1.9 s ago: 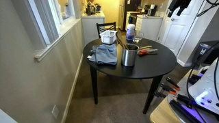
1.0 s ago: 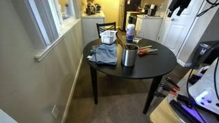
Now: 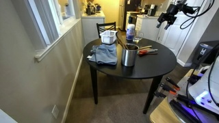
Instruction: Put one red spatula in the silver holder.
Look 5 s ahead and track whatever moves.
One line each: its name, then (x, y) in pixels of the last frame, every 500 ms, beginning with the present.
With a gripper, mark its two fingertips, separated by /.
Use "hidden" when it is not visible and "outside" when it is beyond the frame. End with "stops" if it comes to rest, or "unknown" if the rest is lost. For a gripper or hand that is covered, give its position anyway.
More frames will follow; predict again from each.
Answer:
gripper: (165, 30)/(158, 28) (159, 35)/(151, 32) (159, 39)/(151, 37) (158, 41)/(149, 39) (153, 44)/(145, 41) (152, 46)/(144, 44) (152, 46)/(144, 44) (154, 50)/(146, 47) (154, 51)/(147, 49) (155, 53)/(148, 51) (156, 54)/(149, 51)

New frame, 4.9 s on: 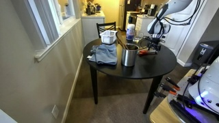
gripper: (155, 54)/(149, 51) (155, 54)/(149, 52) (153, 53)/(150, 52) (153, 52)/(148, 50) (152, 53)/(148, 50) (151, 52)/(149, 52) (150, 52)/(150, 52) (150, 52)/(149, 51) (153, 54)/(148, 52) (154, 54)/(149, 52) (152, 53)/(150, 52)

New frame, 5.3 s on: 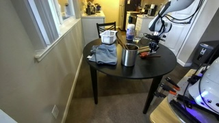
red spatula with metal handle: (147, 53) (147, 53) (145, 53) (144, 53) (143, 53) (143, 53) stops
gripper: (151, 53)/(151, 53) (151, 53)/(150, 53) (151, 55)/(146, 53) (152, 56)/(145, 54) (152, 54)/(146, 52) (153, 55)/(146, 52) (151, 53)/(145, 51) (150, 53)/(144, 51) (149, 54)/(144, 52) (147, 54)/(144, 52) (147, 53)/(145, 53)

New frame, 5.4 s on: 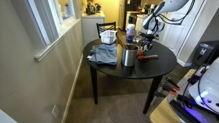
red spatula with metal handle: (142, 51) (139, 47) (136, 44) (133, 42) (130, 39) (128, 34) (125, 28) (119, 26) (120, 27) (126, 29) (128, 30)
gripper: (145, 52)/(143, 51) (141, 47)/(139, 46) (138, 46)/(136, 45) (135, 44)/(134, 43) (131, 41)/(130, 40) (128, 36)/(127, 34) (125, 33)/(124, 31) (119, 32)/(118, 30) (120, 32)/(119, 30) (127, 32)/(126, 30) (128, 33)/(127, 31)

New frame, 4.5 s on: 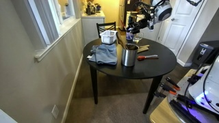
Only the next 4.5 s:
red spatula with metal handle: (126, 29) (128, 30) (124, 28) (120, 34) (122, 38) (127, 36) (127, 41) (126, 47) stops
gripper: (126, 32)/(125, 30) (128, 33)/(127, 31) (124, 32)/(124, 31) (120, 37)/(119, 36) (123, 42)/(122, 41) (130, 39)/(129, 38) (132, 38)/(131, 36) (132, 40)/(130, 37) stops

